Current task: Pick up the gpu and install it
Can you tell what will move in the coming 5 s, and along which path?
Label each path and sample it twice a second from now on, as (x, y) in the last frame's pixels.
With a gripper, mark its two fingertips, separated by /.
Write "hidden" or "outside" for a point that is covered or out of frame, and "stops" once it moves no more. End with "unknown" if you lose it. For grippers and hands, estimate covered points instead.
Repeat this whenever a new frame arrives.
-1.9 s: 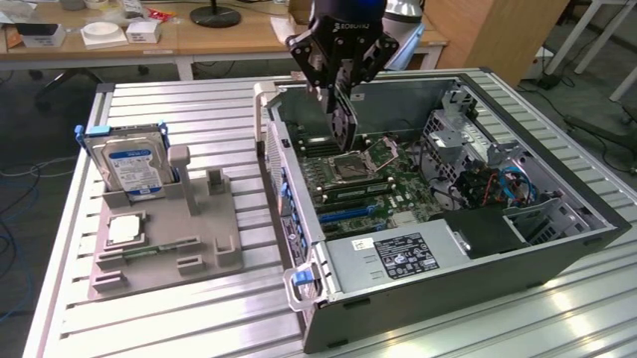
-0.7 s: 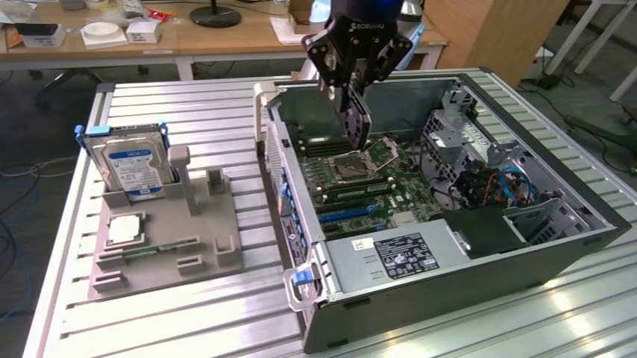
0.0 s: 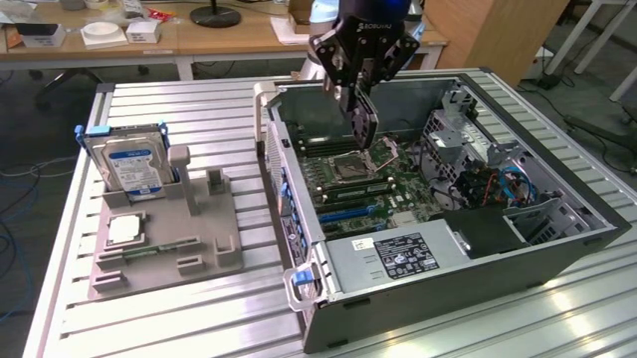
graphics card: (360, 111) (365, 111) (370, 110) (374, 109) (379, 109) (383, 108) (388, 108) (392, 108) (396, 107) (400, 106) (403, 106)
gripper: (358, 107)/(346, 109) (362, 107)/(351, 108) (367, 106)/(356, 108) (372, 106)/(360, 107) (375, 106)/(364, 107) (379, 105)/(368, 107) (385, 105)/(374, 106) (390, 104)/(379, 106) (394, 104)/(383, 105) (399, 103)/(388, 105) (404, 103)/(393, 104)

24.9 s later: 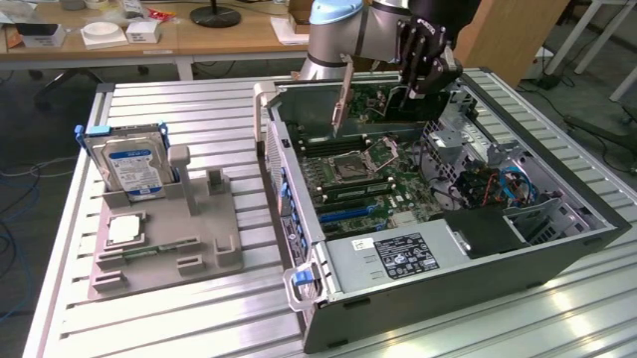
graphics card: (389, 102) (389, 103) (389, 103) (389, 103) (389, 103) (388, 105) (386, 109) (384, 112) (381, 116) (379, 118) (375, 121)
gripper: (401, 102)/(405, 110) (400, 102)/(405, 110) (400, 102)/(405, 110) (400, 103)/(405, 110) (400, 103)/(405, 110) (399, 104)/(405, 111) (396, 106)/(402, 113) (395, 109)/(400, 117) (394, 112)/(398, 120) (393, 115)/(397, 122) (388, 118)/(393, 125)

